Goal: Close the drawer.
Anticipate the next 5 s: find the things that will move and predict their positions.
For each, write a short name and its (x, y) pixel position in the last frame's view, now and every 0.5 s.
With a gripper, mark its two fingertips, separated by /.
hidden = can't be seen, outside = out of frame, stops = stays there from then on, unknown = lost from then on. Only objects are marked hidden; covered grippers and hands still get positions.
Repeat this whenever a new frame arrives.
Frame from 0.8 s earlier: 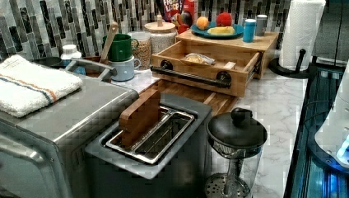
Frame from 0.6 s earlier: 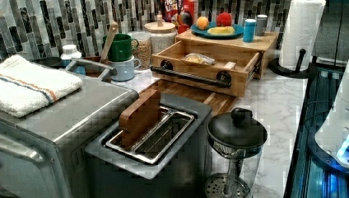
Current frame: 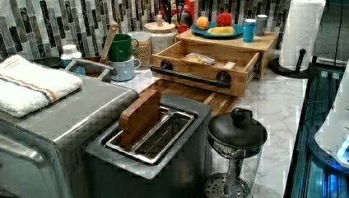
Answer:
wooden drawer with black handle: (203, 66) (203, 66) (203, 66) (203, 66) (203, 66) (204, 66) (204, 65) (208, 62) (214, 57) (221, 52) (222, 51)
black robot gripper: (169, 24)/(179, 21) (172, 34)/(192, 30) (183, 52)/(195, 46) (172, 64)/(176, 59) (169, 80)/(171, 77) (185, 89)/(187, 86) (191, 93)/(194, 91) (195, 90)/(196, 88) (200, 80)/(201, 78) (205, 71)/(206, 69) (207, 69)/(209, 67)

